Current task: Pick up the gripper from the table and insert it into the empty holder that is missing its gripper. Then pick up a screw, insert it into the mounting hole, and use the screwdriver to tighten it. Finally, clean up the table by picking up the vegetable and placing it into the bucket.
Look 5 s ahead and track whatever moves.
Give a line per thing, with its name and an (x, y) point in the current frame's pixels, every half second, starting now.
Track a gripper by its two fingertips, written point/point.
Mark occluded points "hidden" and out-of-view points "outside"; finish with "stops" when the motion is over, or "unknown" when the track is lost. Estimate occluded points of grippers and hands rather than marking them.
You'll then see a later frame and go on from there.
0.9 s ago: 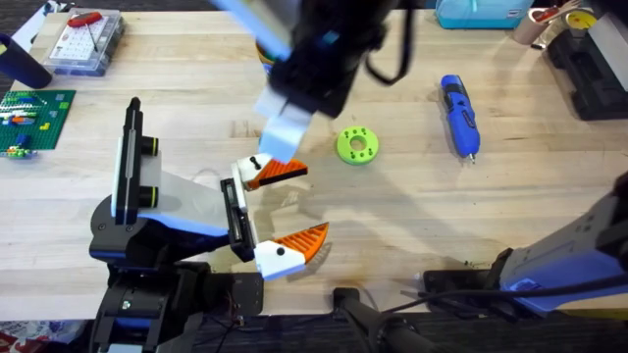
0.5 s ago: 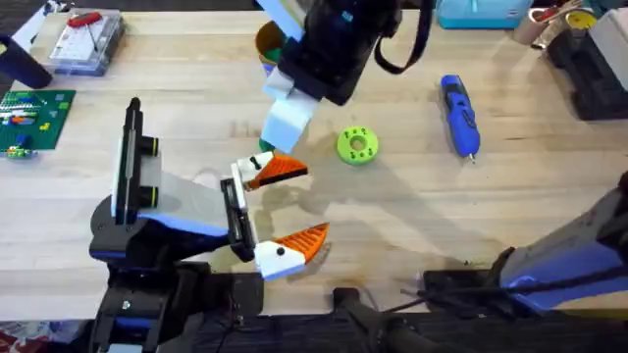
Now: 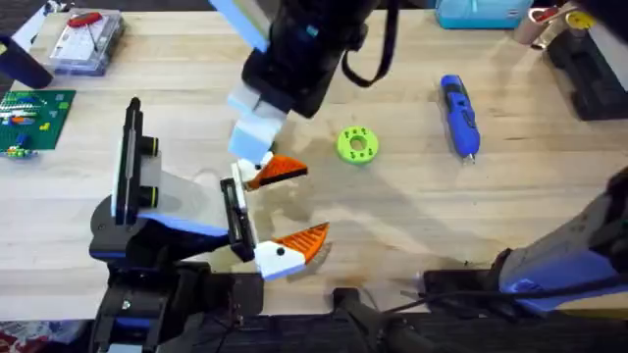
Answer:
right gripper: (252, 148)/(286, 101) (248, 152)/(281, 106) (247, 155)/(279, 111) (247, 159)/(278, 116) (247, 161)/(278, 121) (248, 160)/(278, 121) (250, 158)/(276, 123) (253, 154)/(272, 129) (255, 153)/(267, 136) (254, 156)/(264, 143) (254, 156)/(263, 143)

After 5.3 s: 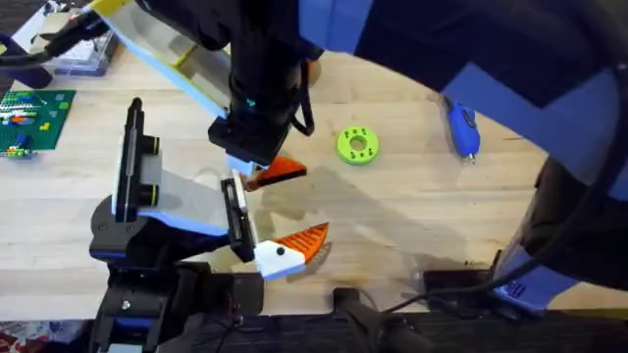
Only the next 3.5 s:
left gripper: (306, 172)/(329, 223) (305, 171)/(328, 221) (306, 172)/(328, 222) (306, 172)/(329, 222) (306, 172)/(329, 222) (306, 172)/(329, 223) (310, 179)/(324, 213) (314, 186)/(320, 203)
right gripper: (253, 156)/(263, 143) (245, 171)/(273, 130) (246, 164)/(276, 118) (250, 139)/(282, 93) (270, 148)/(303, 99) (311, 187)/(343, 134) (321, 188)/(353, 132) (332, 189)/(362, 129)

